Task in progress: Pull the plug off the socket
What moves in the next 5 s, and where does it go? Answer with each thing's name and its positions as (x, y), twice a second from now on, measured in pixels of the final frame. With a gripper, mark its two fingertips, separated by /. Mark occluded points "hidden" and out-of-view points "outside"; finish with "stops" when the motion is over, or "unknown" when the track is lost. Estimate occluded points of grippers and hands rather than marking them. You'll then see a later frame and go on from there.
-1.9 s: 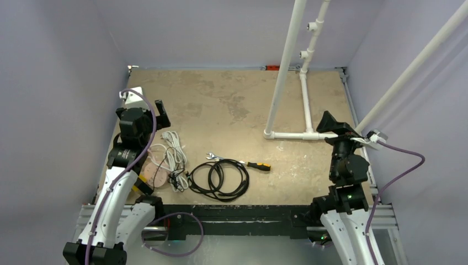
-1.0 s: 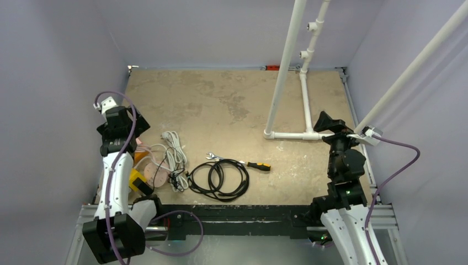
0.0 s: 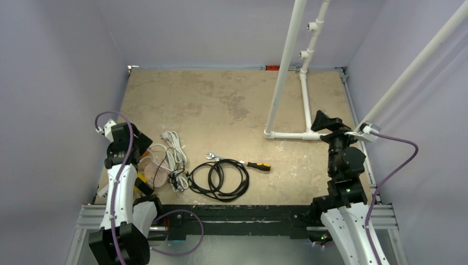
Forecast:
orange power strip: (135, 154) hidden (148, 141) hidden (203, 122) stops
pink cube socket: hidden (139, 135) (164, 124) (210, 116) (217, 119) stops
blue plug adapter: hidden hidden hidden (215, 112) (223, 116) (223, 116) (223, 116) (223, 116) (226, 115) stops
round pink socket: (156, 173) (156, 173) (167, 159) (192, 145) (189, 147) stops
white cable bundle: (173, 160) (173, 160) (182, 159) (200, 155) stops
robot's left gripper: (137, 152)/(147, 141) (149, 143)/(150, 142) (177, 132)/(178, 132) (214, 128)/(215, 128) (208, 133)/(214, 133) (192, 124)/(209, 122) (179, 113)/(196, 108) (186, 122)/(200, 115) (191, 119)/(204, 111) (192, 120)/(205, 113) (198, 116)/(206, 112)

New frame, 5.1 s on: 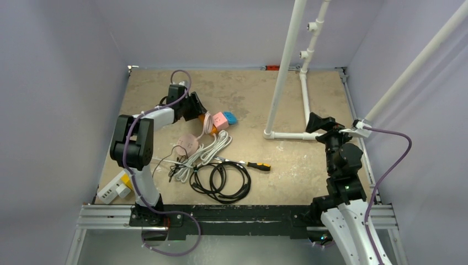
orange power strip: (205, 122) (210, 123) (215, 126) (217, 128) (218, 129) (220, 132) (222, 126) (224, 125) (226, 127) (228, 130) (229, 132)
pink cube socket: (220, 121) (224, 130) (226, 136) (225, 139) (224, 140) (225, 142) (226, 138) (227, 138) (228, 141) (230, 144) (231, 145)
blue plug adapter: (230, 119) (236, 131) (239, 138) (239, 142) (239, 142) (239, 143) (241, 138) (242, 139) (244, 142) (246, 146) (246, 147)
small pink corded plug: (209, 116) (217, 120) (221, 124) (222, 127) (222, 127) (225, 130) (226, 126) (228, 126) (229, 128) (232, 131) (232, 133)
white cable bundle: (203, 156) (200, 160) (199, 162) (198, 165) stops
robot's left gripper: (200, 115)/(207, 112) (213, 116)/(219, 116) (219, 120)/(225, 121) (216, 122)/(226, 124) (221, 123)/(225, 123) (222, 126)/(226, 126) (223, 119)/(227, 118) (226, 119)/(229, 119) (227, 121)/(230, 121) (230, 124)/(233, 124) (230, 125)/(233, 126)
robot's right gripper: (312, 113)/(331, 121) (313, 114)/(332, 122) (313, 115)/(332, 123) (313, 115)/(331, 124) (312, 115)/(331, 124) (299, 115)/(318, 117) (275, 134)/(287, 129) (258, 148)/(264, 144) (251, 150)/(255, 147) (249, 149)/(253, 148) (246, 149)/(249, 148)

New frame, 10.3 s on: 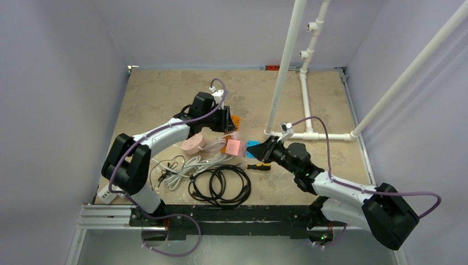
orange power strip: (231, 135) (227, 133) (211, 121) (198, 113) (199, 114) (201, 115) (202, 115) (206, 117) (210, 118) (215, 122) (219, 124)
pink cube socket: (235, 148) (233, 146) (220, 133) (209, 124) (211, 125) (212, 126) (214, 128) (217, 130) (220, 132) (224, 137) (227, 140)
blue plug adapter: (253, 149) (257, 146) hidden hidden hidden hidden (247, 133) stops
small pink corded plug: (235, 135) (233, 133) (216, 121) (203, 113) (204, 114) (206, 115) (207, 116) (211, 118) (215, 120) (219, 123) (222, 126)
round pink socket: (193, 144) (192, 143) (183, 142) (177, 142) (177, 142) (178, 143) (178, 143) (179, 143) (180, 144) stops
robot's left gripper: (231, 128)/(235, 129) (228, 125)/(232, 126) (207, 110)/(212, 110) (195, 108)/(200, 107) (194, 107)/(199, 107) (198, 109)/(202, 109) (200, 111)/(205, 111) (202, 111)/(207, 111) (209, 112)/(213, 113) (216, 117)/(219, 118) (218, 119)/(222, 120)
robot's right gripper: (248, 148)/(249, 148) (252, 144)/(254, 144) (252, 141)/(255, 141) (237, 133)/(240, 132) (242, 117)/(245, 116) (247, 118)/(253, 117) (244, 119)/(254, 117) (237, 110)/(249, 106) (227, 125)/(241, 114) (226, 125)/(239, 116) (222, 131)/(234, 122)

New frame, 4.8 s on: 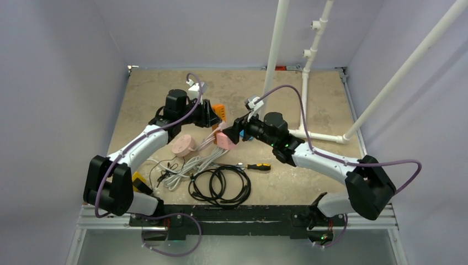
robot's right gripper: (223, 129)/(234, 121) (221, 131)/(232, 124) (222, 131)/(231, 125) (222, 132)/(230, 126) (220, 133)/(228, 127) (218, 136)/(226, 128) (218, 135)/(225, 128) (221, 134)/(228, 128) (225, 127)/(225, 127) (229, 121)/(237, 117) (225, 126)/(235, 120)

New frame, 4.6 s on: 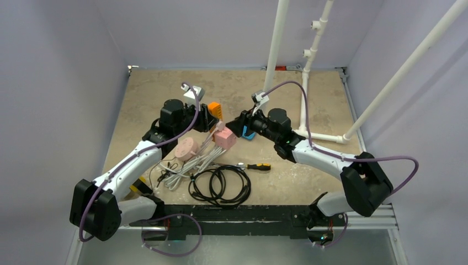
orange power strip: (214, 122) (216, 124) (216, 125) (217, 125) (218, 126) stops
pink cube socket: (225, 138) (227, 140) (227, 142) (228, 142) (229, 143) stops
small pink corded plug: (220, 126) (222, 127) (223, 128) (223, 129) (224, 130) (224, 131) (225, 132) (226, 133) (227, 134) stops
robot's left gripper: (214, 117)/(219, 119) (217, 120)/(221, 121) (217, 121)/(221, 122) (218, 121)/(222, 122) (218, 122)/(222, 123) (219, 123)/(223, 124) (218, 123)/(223, 124) (218, 120)/(228, 123) (218, 119)/(227, 121) (222, 121)/(227, 122) (218, 120)/(223, 120)
robot's right gripper: (226, 123)/(235, 119) (225, 127)/(235, 121) (222, 131)/(231, 126) (220, 131)/(228, 126) (221, 130)/(227, 127) (221, 129)/(226, 128) (222, 128)/(225, 127) (223, 129)/(227, 128) (224, 131)/(228, 129) (226, 131)/(230, 131) (228, 131)/(232, 131)

